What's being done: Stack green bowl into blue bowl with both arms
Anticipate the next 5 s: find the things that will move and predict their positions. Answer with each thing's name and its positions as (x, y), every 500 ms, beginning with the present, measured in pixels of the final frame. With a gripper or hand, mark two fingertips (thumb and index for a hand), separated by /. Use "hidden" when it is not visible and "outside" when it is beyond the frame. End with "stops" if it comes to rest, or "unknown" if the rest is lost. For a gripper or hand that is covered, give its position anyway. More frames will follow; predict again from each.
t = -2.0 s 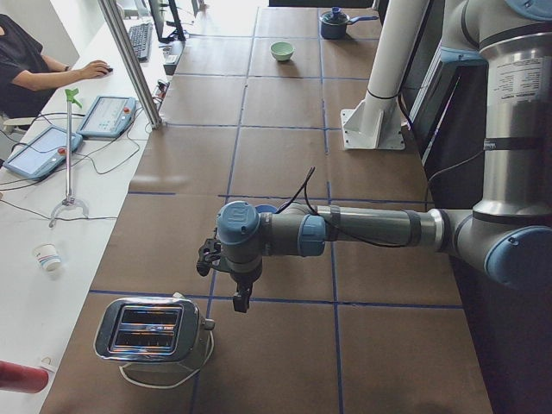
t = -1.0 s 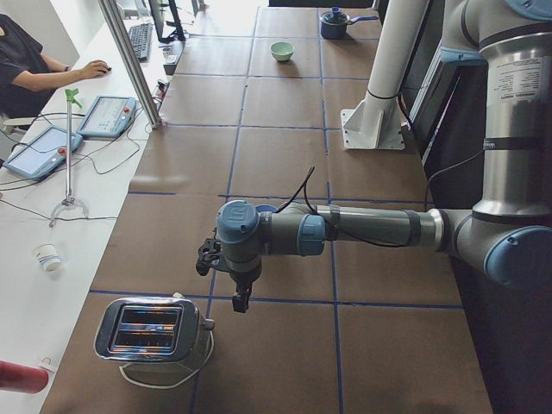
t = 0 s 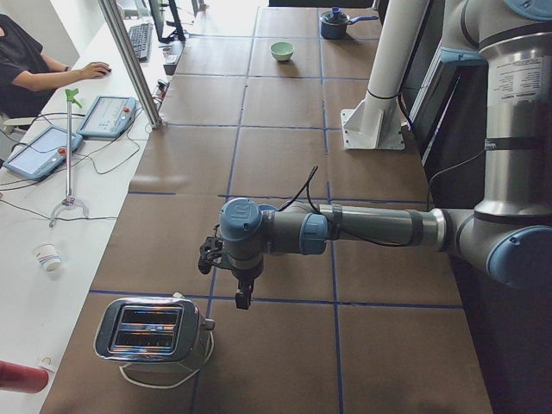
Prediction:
blue bowl: (263, 223) (263, 223) (263, 223) (264, 221) (266, 218) (267, 187) (267, 144) (270, 120) (276, 122) stops
human hand on the right: (102, 66)/(111, 69) (103, 66)/(112, 69) (103, 66)/(113, 69) (103, 66)/(113, 69) (103, 66)/(113, 68) (92, 65)/(101, 67) (77, 64)/(84, 65) (68, 63)/(74, 64) stops
robot's left gripper: (246, 277)/(250, 248) (257, 237)/(256, 213) (262, 246)/(260, 223) (266, 247)/(265, 227) (268, 234)/(268, 232) (265, 199)/(265, 198) (265, 144)/(265, 143) (281, 129)/(280, 128) (281, 130)/(280, 128) (273, 132)/(268, 117) (263, 132)/(257, 113)

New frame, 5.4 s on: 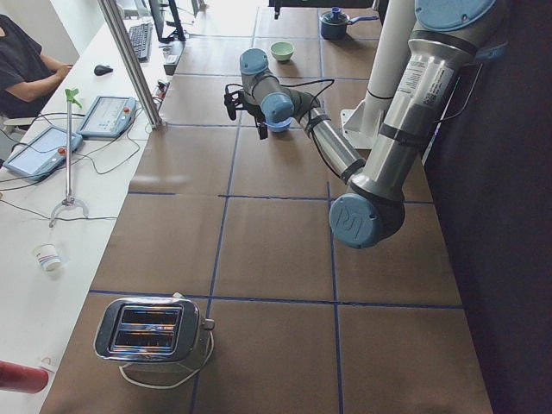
green bowl: (282, 51) (282, 51) (281, 50) (277, 47) (272, 44) (269, 51) (267, 71) (271, 90) (279, 104) (278, 109) (278, 113)
robot's left gripper: (262, 140)/(257, 120) (261, 156)/(258, 135) (261, 156)/(258, 135) (261, 158)/(258, 137) (261, 159)/(259, 138) (261, 163)/(258, 142) (262, 172)/(260, 151) (262, 177)/(259, 157) (258, 179)/(256, 159) stops
robot's right gripper: (275, 20)/(277, 16) (278, 36)/(280, 32) (280, 45)/(282, 41) (281, 46)/(282, 45) (278, 40)/(278, 40) (259, 40)/(259, 40) (254, 61)/(254, 61) (270, 87)/(270, 87) (279, 97)/(279, 96) (277, 98)/(277, 98) (267, 93)/(272, 88)

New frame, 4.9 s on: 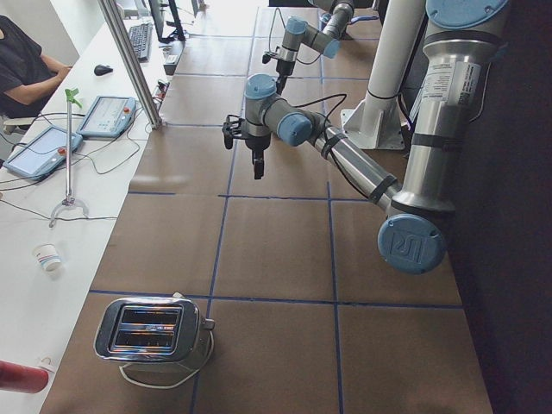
robot's left gripper: (258, 179)/(255, 159) (250, 181)/(249, 162) (248, 197)/(247, 177) (241, 234)/(244, 209) (242, 287)/(249, 257) (249, 310)/(256, 279) stops
robot's right gripper: (271, 96)/(274, 92) (257, 75)/(262, 68) (252, 39)/(251, 31) (265, 16)/(261, 9) (271, 12)/(268, 6) (271, 6)/(269, 1) (272, 5)/outside (277, 2)/outside stops

